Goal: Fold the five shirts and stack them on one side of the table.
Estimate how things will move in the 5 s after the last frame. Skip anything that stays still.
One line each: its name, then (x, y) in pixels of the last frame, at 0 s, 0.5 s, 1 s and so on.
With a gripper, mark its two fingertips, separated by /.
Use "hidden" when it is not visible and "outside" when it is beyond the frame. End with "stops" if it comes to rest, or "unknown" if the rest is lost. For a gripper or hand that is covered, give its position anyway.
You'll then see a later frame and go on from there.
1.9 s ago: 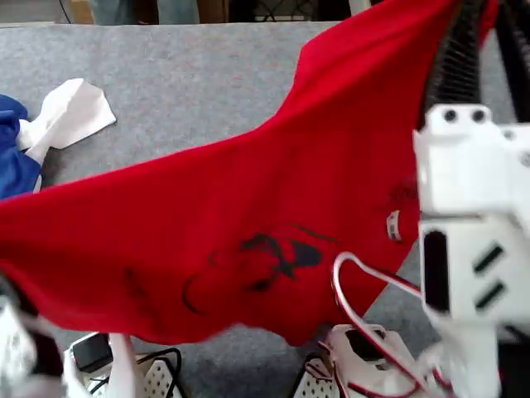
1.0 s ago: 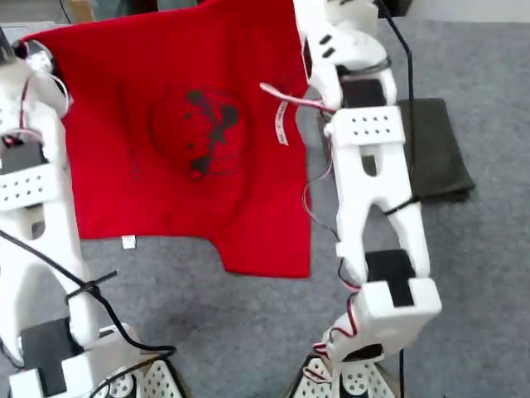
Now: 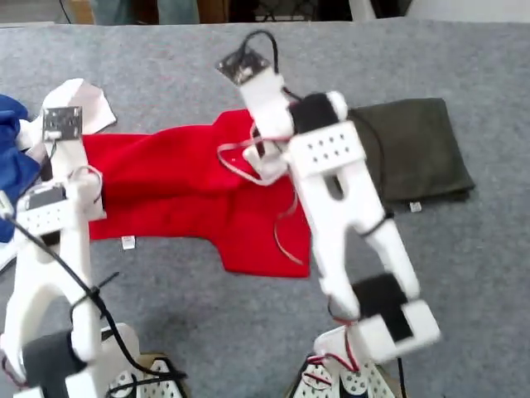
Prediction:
red shirt: (203, 189) (204, 195) (205, 197) stops
left gripper: (81, 181)/(86, 181) (84, 218)/(89, 218) (81, 229)/(86, 229) (78, 235)/(94, 234) (48, 202)/(69, 199) (68, 205)/(88, 197) (80, 206)/(99, 197) (82, 201)/(101, 192) (91, 178)/(108, 171) (86, 174)/(99, 169) (76, 165)/(90, 159)
right gripper: (265, 156)/(270, 153) (295, 231)/(300, 228) (316, 258)/(320, 255) (310, 265)/(323, 255) (292, 240)/(309, 230) (262, 251)/(277, 240) (245, 262)/(259, 251) (251, 227)/(264, 218) (264, 149)/(276, 143) (290, 141)/(301, 138) (304, 135)/(315, 132)

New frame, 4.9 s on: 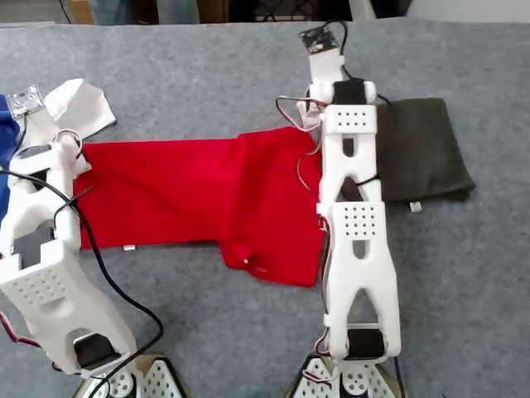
red shirt: (209, 199) (209, 199) (207, 198) (197, 192) (197, 192) (197, 192) (197, 192) (197, 192) (197, 192) (194, 188) (186, 181)
left gripper: (73, 172)/(86, 166) (89, 138)/(106, 131) (97, 163)/(110, 159) (86, 158)/(99, 154) (71, 193)/(87, 187) (58, 216)/(76, 208) (53, 219)/(71, 210) stops
right gripper: (307, 137)/(318, 134) (289, 127)/(301, 124) (284, 148)/(295, 144) (292, 144)/(303, 141) (263, 149)/(276, 143) (237, 192)/(251, 182) (229, 261)/(244, 245) (247, 271)/(257, 255) (255, 270)/(259, 261) (256, 247)/(258, 242) (253, 198)/(256, 193)

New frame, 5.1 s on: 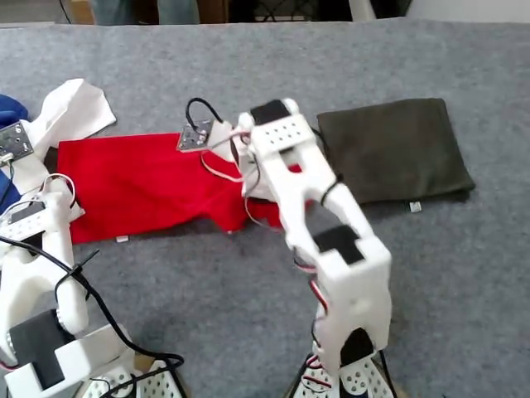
left gripper: (53, 219)/(71, 210) (53, 219)/(71, 210) (54, 219)/(72, 209) (54, 218)/(72, 209) (55, 218)/(73, 209) (55, 218)/(73, 209) (58, 217)/(76, 208) (52, 202)/(71, 190) (52, 200)/(72, 190) (58, 203)/(71, 198) (82, 193)/(87, 191)
right gripper: (253, 187)/(255, 182) (242, 164)/(244, 159) (240, 173)/(246, 163) (238, 181)/(247, 167) (232, 180)/(243, 165) (221, 165)/(231, 153) (243, 139)/(254, 129) (269, 153)/(285, 143) (280, 182)/(297, 171) (284, 187)/(298, 178) (296, 173)/(312, 165)

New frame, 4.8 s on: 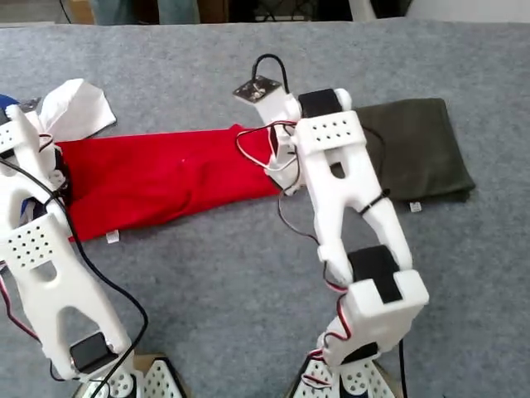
red shirt: (175, 176) (186, 173) (202, 171) (228, 168) (236, 167) (238, 167) stops
left gripper: (63, 202)/(68, 200) (110, 180)/(115, 179) (163, 159)/(168, 160) (237, 155)/(242, 156) (274, 157)/(279, 158) (282, 153)/(295, 155) (174, 140)/(189, 137) (108, 145)/(122, 140) (106, 163)/(115, 161) (126, 158)/(135, 156) (177, 146)/(185, 145)
right gripper: (284, 186)/(298, 177) (315, 154)/(332, 148) (356, 121)/(376, 117) (418, 109)/(438, 110) (430, 109)/(450, 110) (430, 109)/(450, 110) (335, 121)/(353, 117) (267, 141)/(282, 133) (264, 171)/(276, 164) (290, 185)/(302, 180) (305, 178)/(319, 172)

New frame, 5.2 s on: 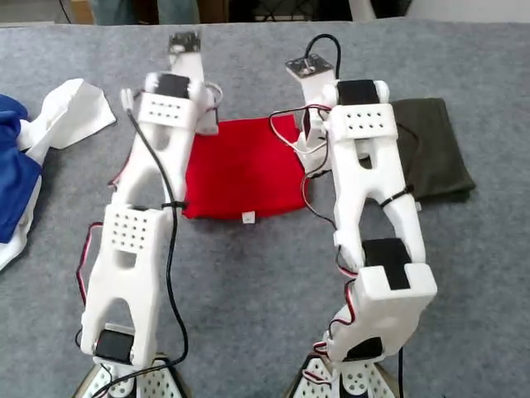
red shirt: (242, 167) (241, 168) (241, 168) (241, 168) (238, 164) (237, 160) (268, 142) (373, 117) (408, 145) stops
left gripper: (197, 141)/(205, 141) (198, 144)/(207, 144) (179, 130)/(188, 130) (130, 129)/(139, 127) (118, 132)/(128, 129) (118, 132)/(128, 129) (119, 132)/(128, 129) (119, 132)/(128, 129) (126, 131)/(135, 129) (129, 130)/(139, 128) (25, 134)/(42, 124)
right gripper: (311, 175)/(325, 169) (312, 186)/(331, 181) (307, 193)/(327, 187) (283, 182)/(305, 179) (259, 175)/(269, 174) (256, 174)/(263, 173) (296, 151)/(303, 151) (394, 129)/(400, 132) (429, 158)/(435, 161) (438, 142)/(455, 150) (376, 120)/(394, 127)

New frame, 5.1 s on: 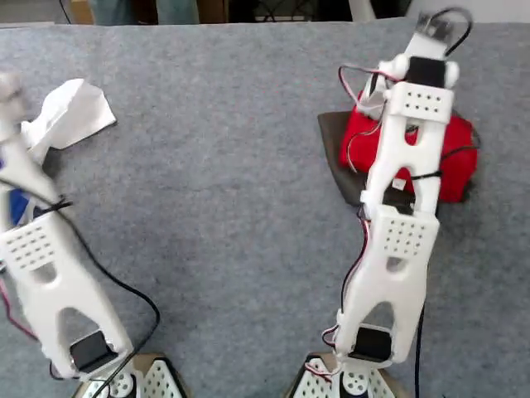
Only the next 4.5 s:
blue shirt: (13, 167) (13, 167) (18, 134) (23, 101) (222, 191) (238, 236) (238, 236) (236, 236) (181, 201) (152, 207)
white printed shirt: (43, 158) (43, 158) (45, 162) (47, 167) (49, 172) stops
left gripper: (4, 134)/(23, 123) outside outside (3, 83)/(8, 80) (211, 176)/(216, 179) (197, 226)/(217, 209) (8, 257)/(35, 239) (4, 285)/(29, 269) (1, 287)/(23, 272) (0, 290)/(13, 276)
right gripper: (364, 116)/(382, 122) (344, 101)/(363, 105) (352, 105)/(371, 109) (360, 109)/(380, 113) (365, 118)/(385, 119) (360, 124)/(380, 124) (190, 226)/(206, 210) (189, 228)/(199, 219) (147, 191)/(152, 186) (149, 162)/(155, 158)

